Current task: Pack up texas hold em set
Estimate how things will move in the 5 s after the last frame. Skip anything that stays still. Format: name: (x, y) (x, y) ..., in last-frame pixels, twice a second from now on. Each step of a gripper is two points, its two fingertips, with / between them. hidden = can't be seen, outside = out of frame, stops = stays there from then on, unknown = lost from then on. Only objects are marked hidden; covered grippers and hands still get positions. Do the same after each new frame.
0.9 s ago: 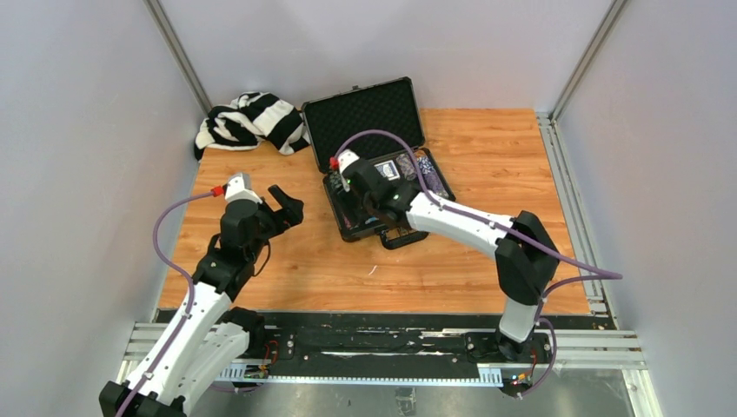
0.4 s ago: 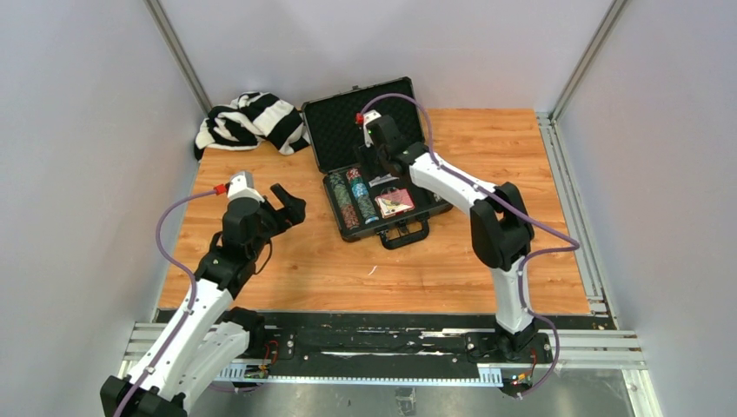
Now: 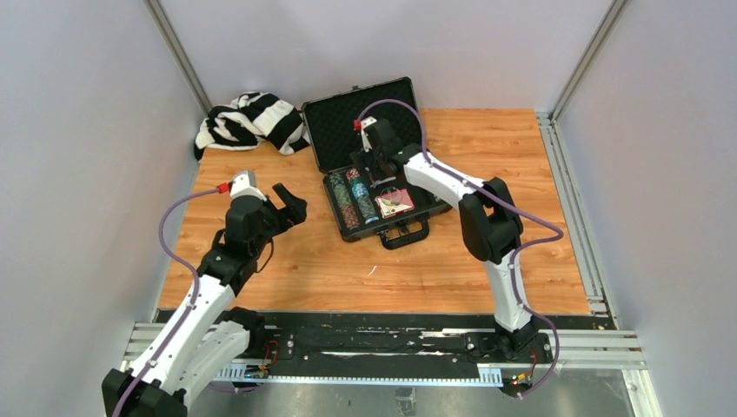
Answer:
black poker set case: (377, 162) (377, 162) (377, 162) (381, 166) (386, 176) (387, 190) (387, 204) (387, 213) stops
robot's left gripper: (275, 213)/(303, 200) (276, 212)/(304, 200) (274, 216)/(303, 203) (273, 215)/(302, 203) (271, 217)/(299, 205) (282, 217)/(308, 204) (278, 211)/(303, 198) (291, 214)/(315, 203) (323, 204)/(350, 200) (359, 202)/(383, 201) (357, 202)/(381, 201)
robot's right gripper: (366, 178)/(387, 166) (397, 124)/(421, 116) (415, 123)/(428, 119) (425, 124)/(426, 124) (442, 145)/(442, 145) (430, 165)/(432, 164) (412, 247)/(424, 240) (404, 214)/(404, 214) (390, 221)/(391, 221) (395, 238)/(400, 236) (408, 281)/(408, 281)

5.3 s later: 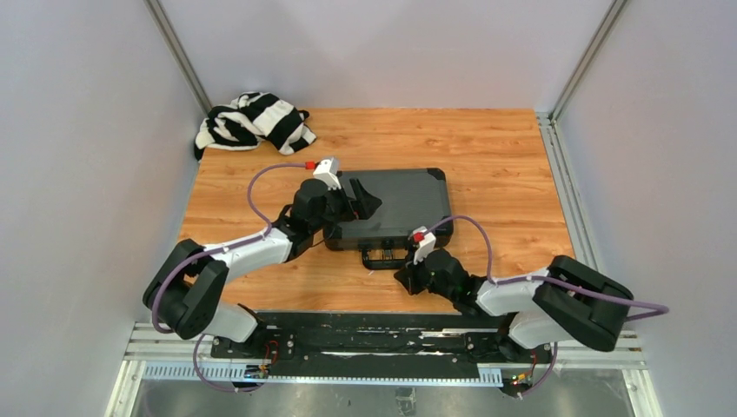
robot's left gripper: (355, 203)/(379, 202) (350, 204)/(375, 202) (350, 204)/(375, 202) (350, 203)/(375, 202) (349, 204)/(375, 202) (349, 204)/(375, 202) (349, 204)/(375, 203) (349, 204)/(375, 203) (347, 205)/(373, 204) (346, 205)/(372, 204) (341, 207)/(367, 206)
robot's right gripper: (395, 275)/(395, 275) (388, 269)/(388, 269) (388, 250)/(388, 250) (393, 246)/(393, 246) (392, 243)/(392, 243) (390, 252)/(390, 252) (389, 253)/(389, 253) (383, 254)/(383, 254) (381, 252)/(381, 252) (383, 251)/(384, 251) (384, 229)/(386, 228)

